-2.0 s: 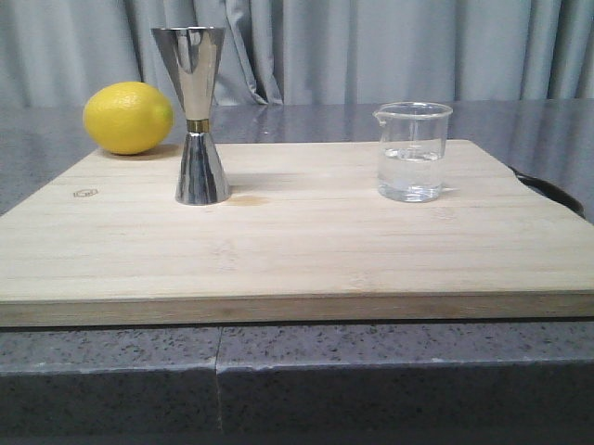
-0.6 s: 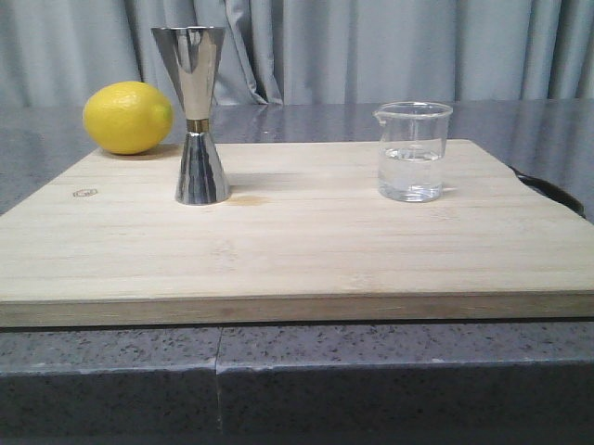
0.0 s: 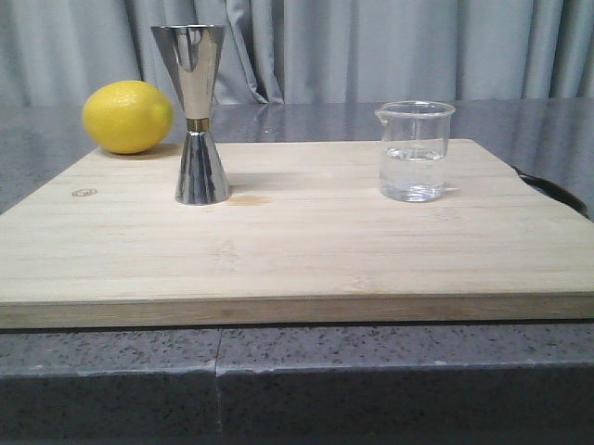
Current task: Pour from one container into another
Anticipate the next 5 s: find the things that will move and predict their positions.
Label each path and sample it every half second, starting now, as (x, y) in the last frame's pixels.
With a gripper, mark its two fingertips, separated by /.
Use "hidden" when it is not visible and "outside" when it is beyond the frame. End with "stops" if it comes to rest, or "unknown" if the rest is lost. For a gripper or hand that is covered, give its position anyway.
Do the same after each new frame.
robot's left gripper: outside outside outside outside (59, 146)/(59, 146) (68, 133)/(80, 129) (69, 136)/(92, 146) (128, 138)/(146, 144) (198, 147)/(212, 154) (220, 140)/(231, 145) (225, 138)/(229, 139)

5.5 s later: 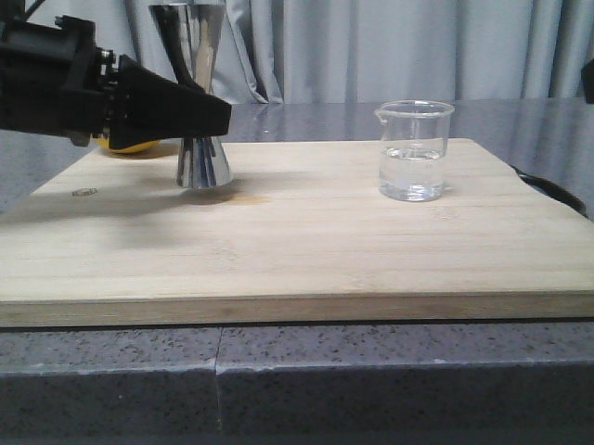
steel double-cone jigger: (194, 95) (194, 52) (194, 53) (194, 54) (194, 54) (194, 55) (194, 55) (194, 55) (199, 57) (226, 63) (230, 64)
small glass beaker: (413, 151) (413, 151) (413, 151) (413, 151) (413, 151) (414, 150) (413, 150) (404, 118) (391, 54) hidden hidden
robot's left gripper: (225, 121)/(228, 122) (223, 69)/(227, 70) (223, 69)/(227, 70) (223, 69)/(227, 70) (223, 69)/(227, 70) (223, 69)/(227, 70) (223, 69)/(227, 70) (223, 69)/(227, 70) (223, 69)/(227, 70) (258, 73)/(261, 74) (261, 73)/(264, 75)
robot's right gripper: outside (518, 133)/(571, 121) (420, 166)/(480, 145) (385, 159)/(444, 140) (360, 149)/(417, 132) (368, 146)/(409, 133) (366, 146)/(406, 133) (362, 122)/(402, 110) (349, 24)/(390, 14) outside outside

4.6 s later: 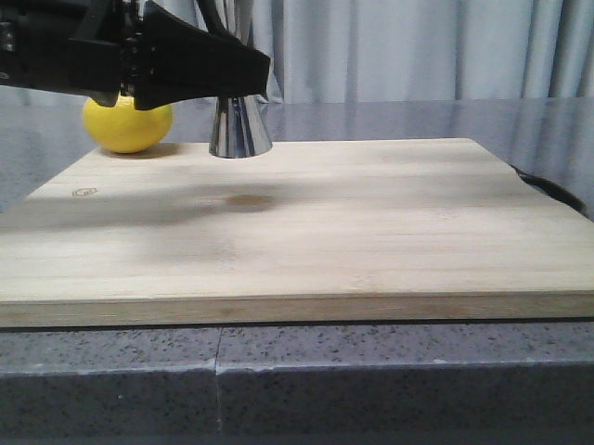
steel double-cone jigger: (231, 64) (230, 64) (230, 64) (238, 65) (249, 68) stops
robot's left gripper: (261, 73)/(264, 74) (261, 74)/(264, 74) (261, 74)/(264, 74) (270, 76)/(273, 75) (280, 77)/(283, 77) stops

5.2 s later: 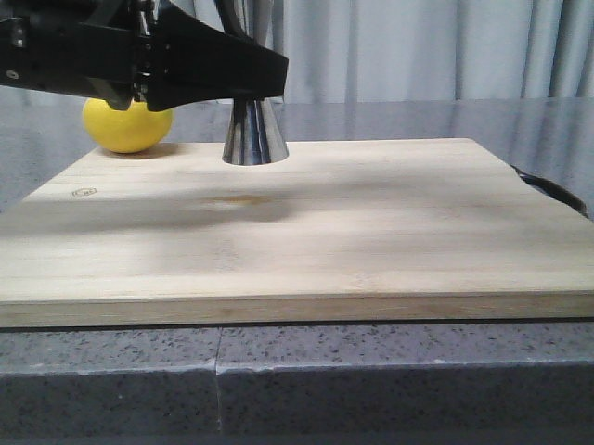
small glass beaker: hidden hidden hidden hidden hidden hidden (397, 108) (390, 117) (386, 123) stops
robot's right gripper: outside outside outside outside outside outside (372, 87)/(395, 79) (355, 124)/(375, 114) (353, 124)/(373, 114) (355, 126)/(375, 115) (351, 115)/(386, 103)

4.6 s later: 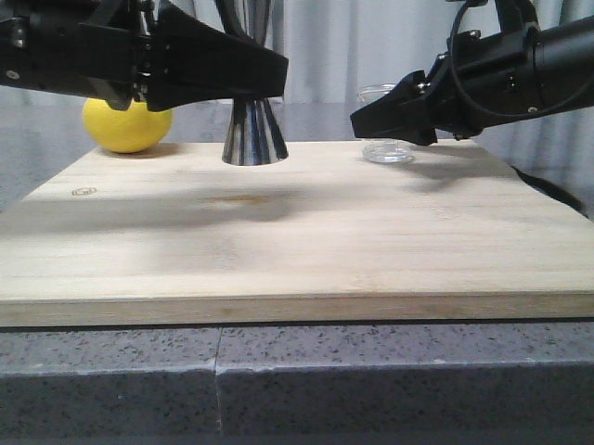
steel double-cone jigger: (249, 68) (249, 68) (209, 65) (189, 90) (187, 107) (187, 109) (187, 109) (186, 110) stops
robot's left gripper: (280, 77)/(283, 77) (280, 78)/(283, 78) (245, 85)/(248, 86) (215, 104)/(218, 105) (216, 126)/(219, 127) (216, 126)/(219, 126) (216, 126)/(219, 126) (215, 126)/(221, 126) (214, 130)/(221, 130) (212, 124)/(217, 125) (183, 122)/(190, 124)
robot's right gripper: (354, 125)/(376, 114) (348, 108)/(385, 97) outside outside stops

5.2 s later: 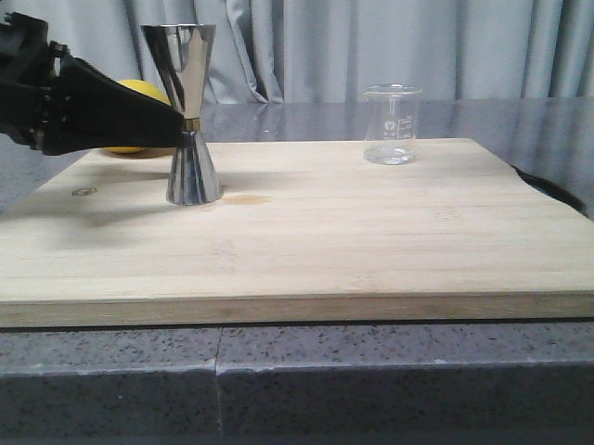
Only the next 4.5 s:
robot's left gripper: (173, 123)/(178, 127) outside outside stops

